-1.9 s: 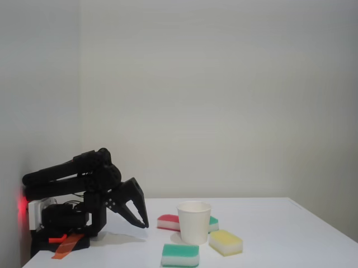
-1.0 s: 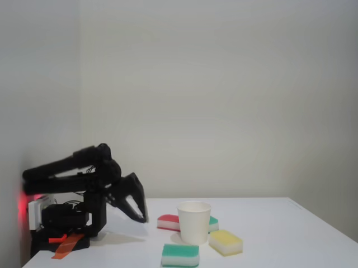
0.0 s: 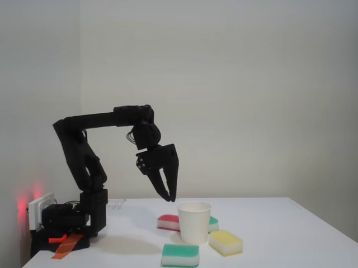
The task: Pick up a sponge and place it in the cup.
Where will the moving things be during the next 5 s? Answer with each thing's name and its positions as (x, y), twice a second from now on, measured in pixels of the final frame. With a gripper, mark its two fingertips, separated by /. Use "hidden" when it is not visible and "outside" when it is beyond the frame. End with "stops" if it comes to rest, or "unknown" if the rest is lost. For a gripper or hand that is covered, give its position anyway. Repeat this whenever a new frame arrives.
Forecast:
green and white sponge: (181, 255) (181, 255) (181, 255) (181, 255) (183, 256) (192, 257) (222, 264) (216, 263) (209, 210) (199, 168) (200, 184)
black robot gripper: (169, 201)/(173, 201) (175, 216)/(184, 214) (162, 232)/(189, 229) (151, 241)/(200, 240) (161, 248)/(212, 246) (171, 258)/(218, 253) (202, 262)/(221, 258) (202, 256)/(213, 256) (194, 201)/(205, 202) (184, 162)/(196, 161) (186, 177)/(196, 177)

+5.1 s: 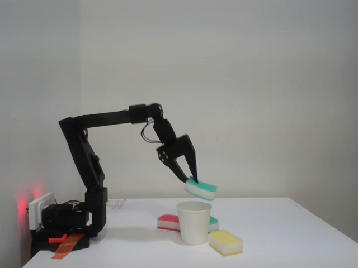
green and white sponge: (201, 189) (198, 201) (195, 213) (194, 218) stops
black robot gripper: (187, 182)/(197, 183) (183, 179)/(191, 179) (179, 177)/(185, 176) (165, 196)/(170, 196) (147, 223)/(151, 222) (143, 229)/(147, 228) stops

